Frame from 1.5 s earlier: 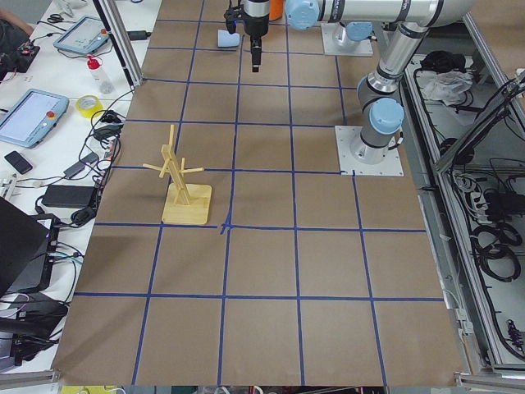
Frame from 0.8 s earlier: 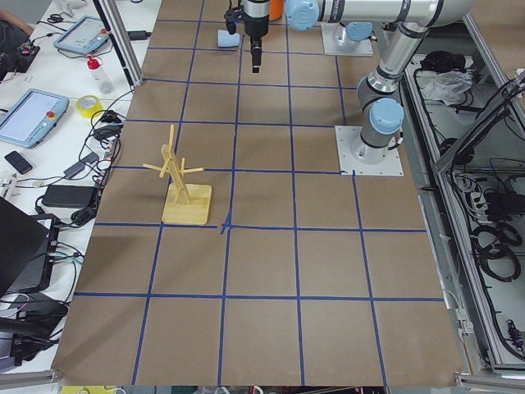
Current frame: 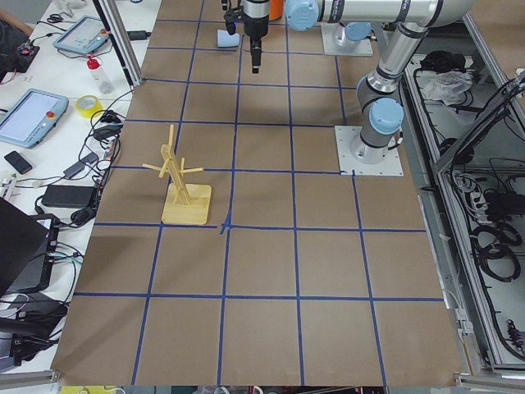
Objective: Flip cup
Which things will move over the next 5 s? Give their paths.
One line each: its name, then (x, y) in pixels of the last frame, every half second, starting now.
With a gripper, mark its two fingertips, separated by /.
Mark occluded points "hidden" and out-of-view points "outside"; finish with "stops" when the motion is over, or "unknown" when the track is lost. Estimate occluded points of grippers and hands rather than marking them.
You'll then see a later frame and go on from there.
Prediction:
light blue cup: (228, 39) (228, 39) (228, 39) (228, 39) (228, 39) (228, 39) (224, 45) (222, 54) (226, 69) (229, 83) (229, 86)
left gripper: (225, 11)/(229, 7) (225, 23)/(230, 19) (225, 36)/(231, 31) (225, 42)/(232, 38) (225, 43)/(233, 39) (225, 44)/(233, 40) (227, 50)/(225, 43) (229, 58)/(220, 49) (232, 70)/(222, 65) (235, 81)/(224, 79) (235, 81)/(224, 80)
right gripper: (255, 73)/(256, 67) (255, 75)/(256, 69) (256, 77)/(256, 71) (256, 78)/(256, 73) (257, 79)/(257, 73) (258, 80)/(258, 74) (255, 82)/(255, 76) (252, 87)/(252, 81) (251, 99)/(252, 94) (250, 111)/(251, 105) (251, 112)/(252, 106)

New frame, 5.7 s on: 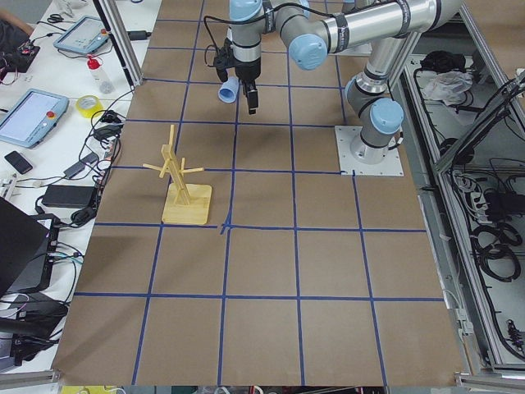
light blue cup: (229, 89) (229, 89) (229, 89) (229, 89) (229, 89) (229, 89) (229, 89) (228, 89) (226, 87) (223, 86) (212, 88)
left gripper: (235, 82)/(224, 81) (236, 82)/(224, 81) (236, 83)/(225, 81) (236, 83)/(226, 81) (236, 83)/(226, 81) (236, 83)/(226, 81) (236, 83)/(226, 81) (237, 82)/(226, 80) (239, 79)/(226, 78) (241, 76)/(226, 74) (238, 62)/(224, 60)
right gripper: (252, 114)/(253, 108) (244, 110)/(245, 104) (236, 106)/(237, 99) (229, 102)/(229, 95) (218, 99)/(219, 93) (219, 98)/(220, 93) (222, 98)/(223, 93) (224, 96)/(224, 91) (223, 90)/(223, 86) (221, 85)/(221, 82) (210, 83)/(210, 79)

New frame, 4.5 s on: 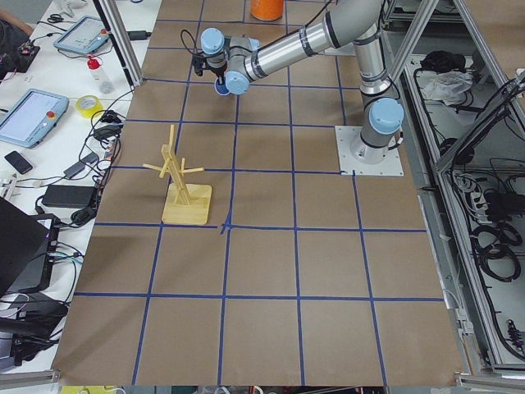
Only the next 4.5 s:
light blue cup: (224, 85) (213, 88) (202, 95) (192, 110) (194, 117) (196, 124) (197, 130) stops
left gripper: (241, 77)/(226, 76) (238, 63)/(224, 62) (236, 56)/(223, 54) (235, 62)/(221, 61) (234, 69)/(221, 67) (233, 76)/(220, 74) (232, 78)/(219, 77) (226, 61)/(214, 59) (221, 47)/(209, 44) outside
right gripper: (221, 85)/(221, 82) (211, 83)/(211, 80) (200, 86)/(200, 83) (190, 99)/(191, 96) (191, 107)/(192, 104) (192, 116)/(192, 112) (195, 120)/(195, 115) (206, 102)/(206, 97) (219, 85)/(219, 80) (237, 71)/(237, 66)

